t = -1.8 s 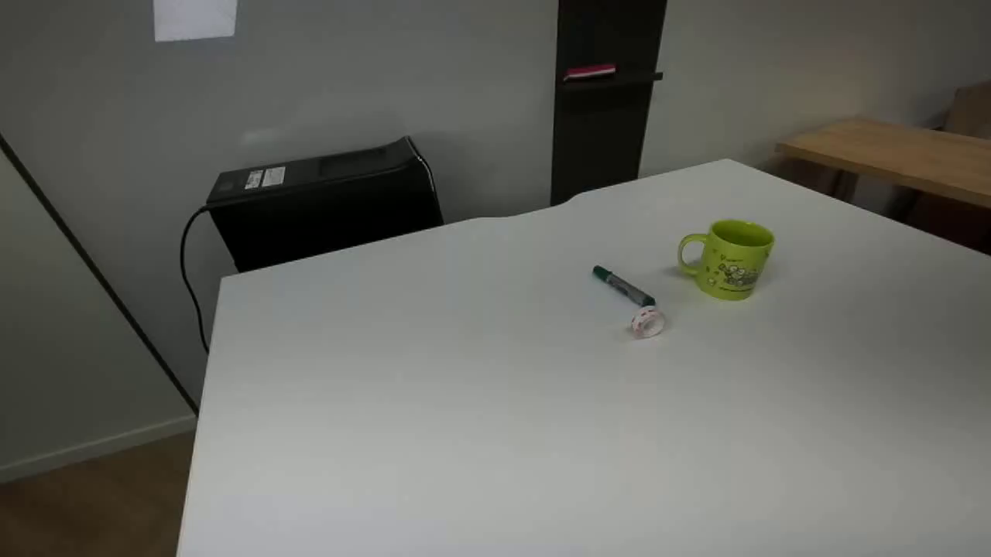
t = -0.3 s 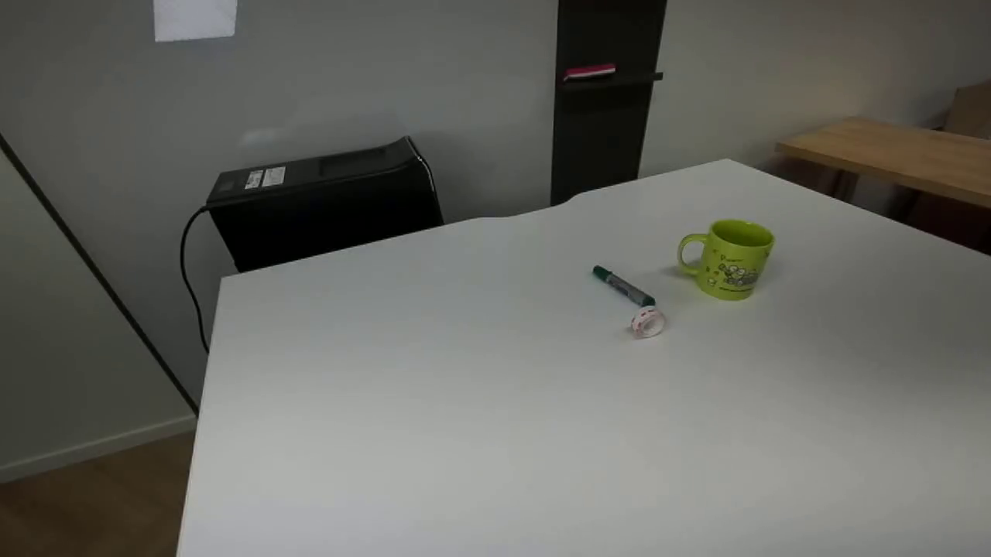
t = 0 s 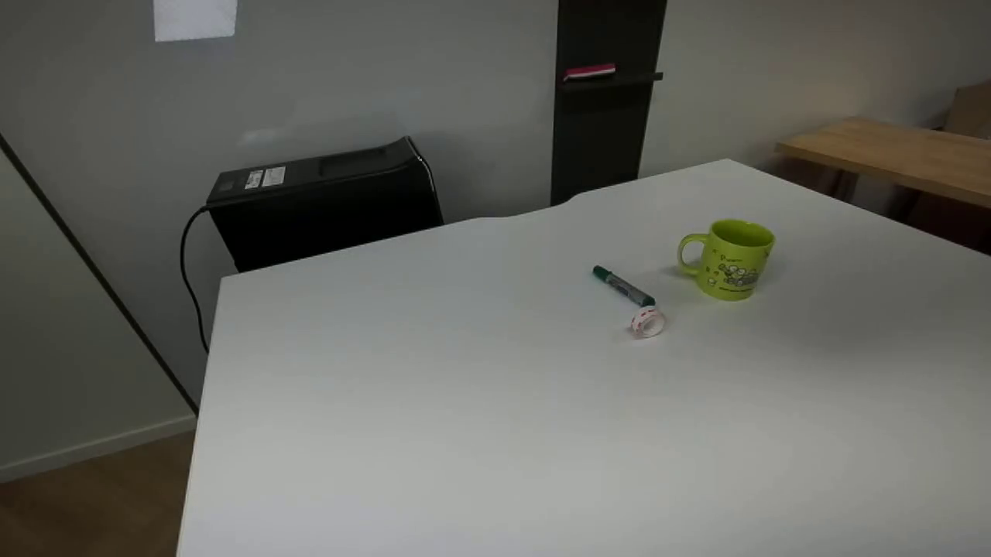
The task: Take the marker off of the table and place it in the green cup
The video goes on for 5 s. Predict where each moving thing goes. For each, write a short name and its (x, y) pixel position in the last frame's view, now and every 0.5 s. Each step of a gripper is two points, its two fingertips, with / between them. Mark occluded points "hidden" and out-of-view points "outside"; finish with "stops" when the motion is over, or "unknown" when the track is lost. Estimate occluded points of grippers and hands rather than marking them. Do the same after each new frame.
green-capped marker: (624, 286) (624, 286) (624, 286) (624, 286) (624, 286) (624, 286) (624, 286) (624, 286) (624, 286) (628, 280) (647, 250)
gripper: outside (862, 167)/(825, 168) (745, 192)/(708, 199) (720, 199)/(681, 207) (720, 213)/(683, 223) (698, 244)/(661, 259) (685, 261)/(640, 275) (677, 270)/(631, 286) (663, 280)/(618, 297) (657, 292)/(634, 302) (670, 274)/(659, 278)

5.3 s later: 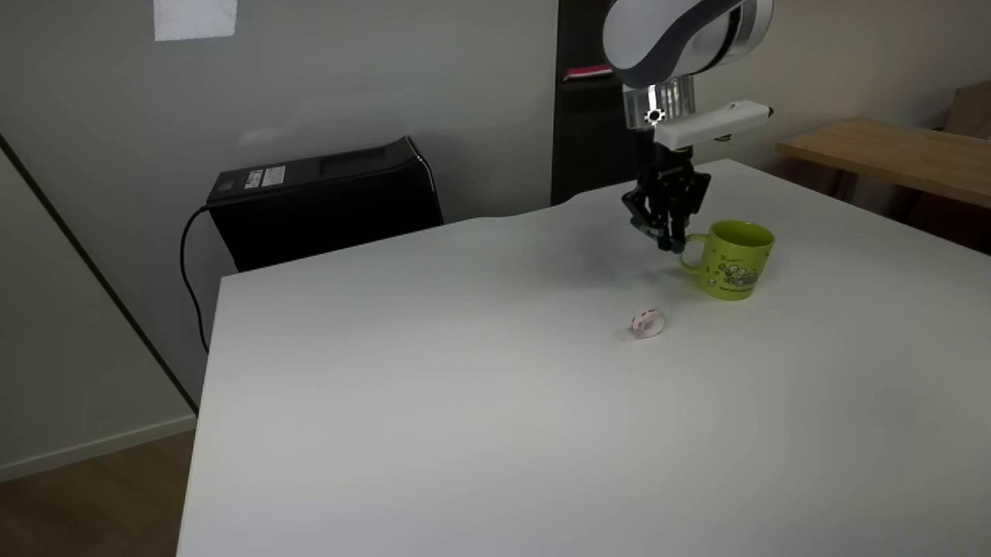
green-capped marker: (657, 234) (675, 200) (695, 167) (726, 168) (768, 187) (776, 211) (777, 212) (753, 218) (734, 223) (736, 227) (740, 241)
gripper: (677, 247)/(665, 251) (696, 211)/(683, 214) (714, 176)/(699, 177) (743, 173)/(726, 171) (784, 193)/(765, 190) (792, 217)/(773, 212) (791, 218)/(774, 211) (763, 223)/(748, 216) (740, 225)/(726, 217) (752, 223)/(711, 203) (760, 211)/(698, 190)

